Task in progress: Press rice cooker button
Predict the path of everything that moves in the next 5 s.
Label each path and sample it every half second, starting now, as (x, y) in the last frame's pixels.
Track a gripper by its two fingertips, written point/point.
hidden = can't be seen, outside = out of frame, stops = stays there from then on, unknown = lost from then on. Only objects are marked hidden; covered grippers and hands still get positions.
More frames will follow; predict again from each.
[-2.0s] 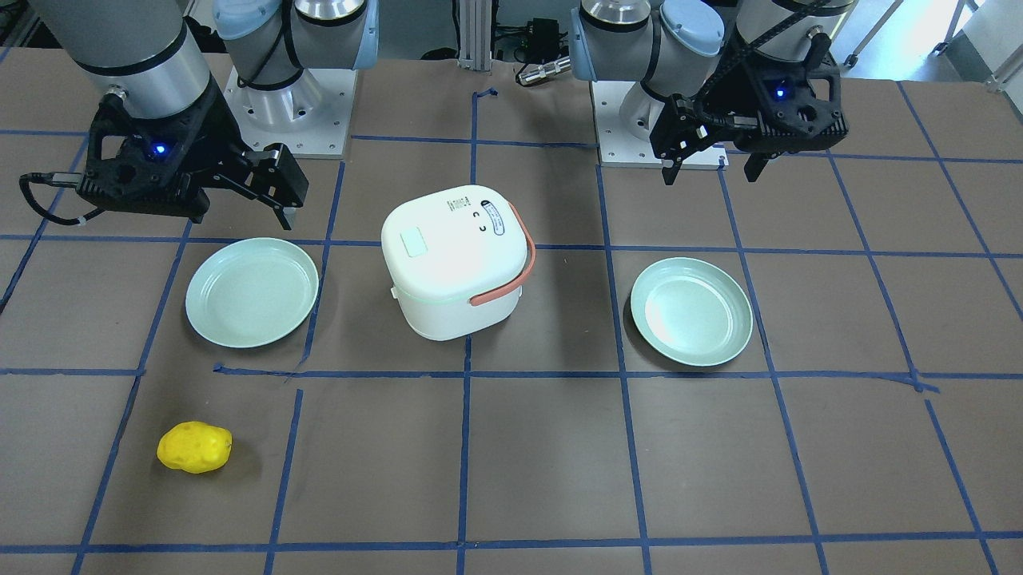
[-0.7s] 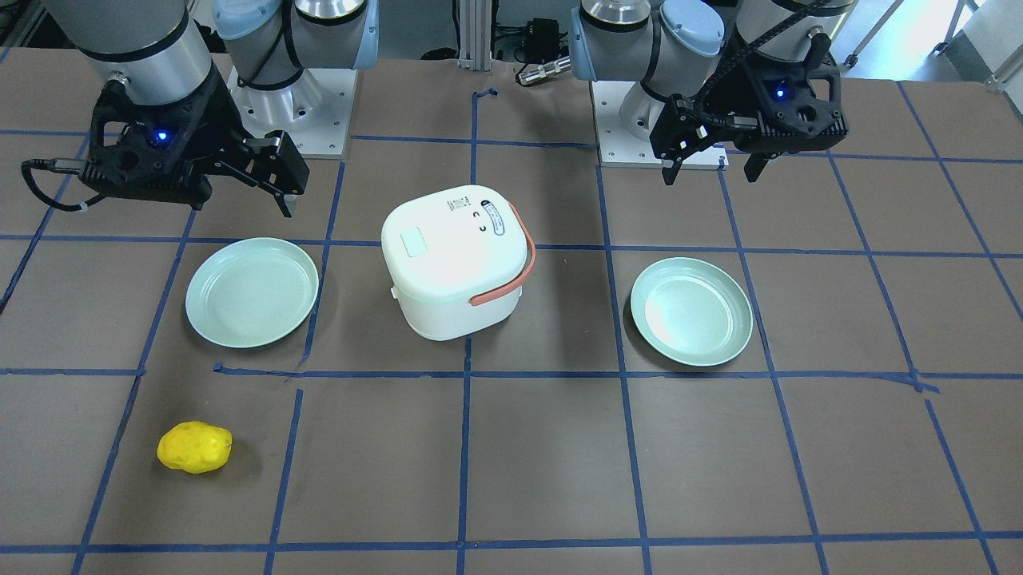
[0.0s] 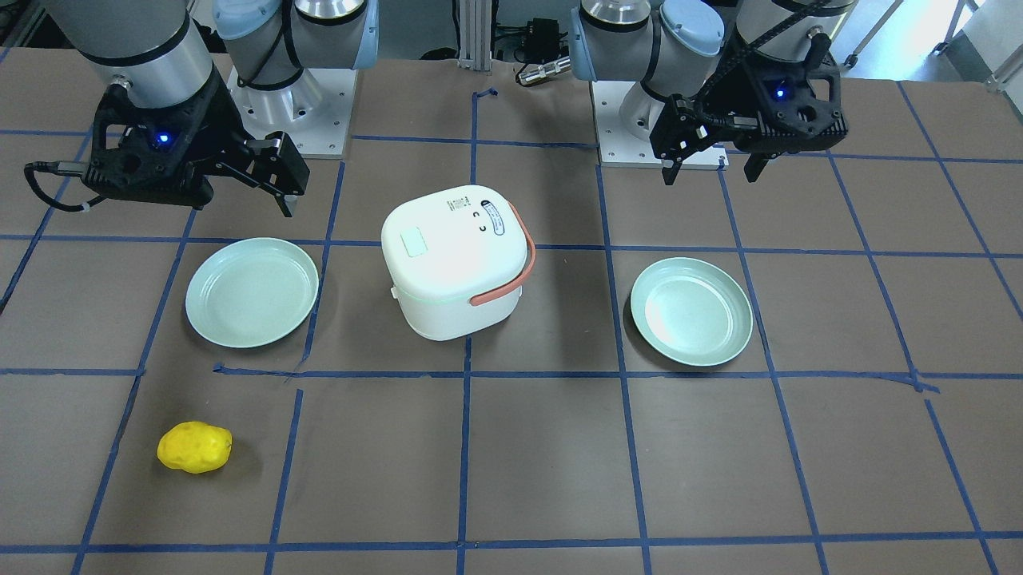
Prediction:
robot's right gripper: (285, 207)/(202, 194) (289, 207)/(206, 195) (298, 208)/(227, 200) (319, 207)/(291, 204) (350, 200)/(339, 199) (376, 199)/(376, 199) (396, 214)/(396, 214) (398, 221)/(398, 221) (402, 223)/(402, 223) stops

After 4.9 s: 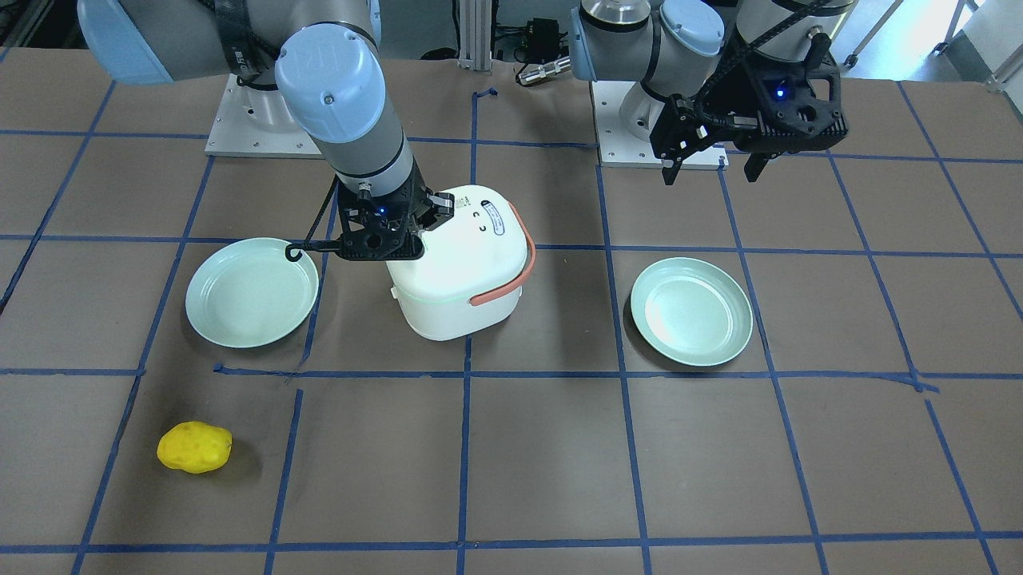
robot's right gripper: (407, 224)/(407, 224) (407, 226)/(407, 226) (407, 226)/(407, 226) (407, 227)/(407, 227) (408, 229)/(407, 229) (408, 229)/(408, 229) (408, 225)/(408, 225) (404, 209)/(403, 209) (369, 231)/(327, 220) (326, 234)/(244, 216) (312, 230)/(228, 214)

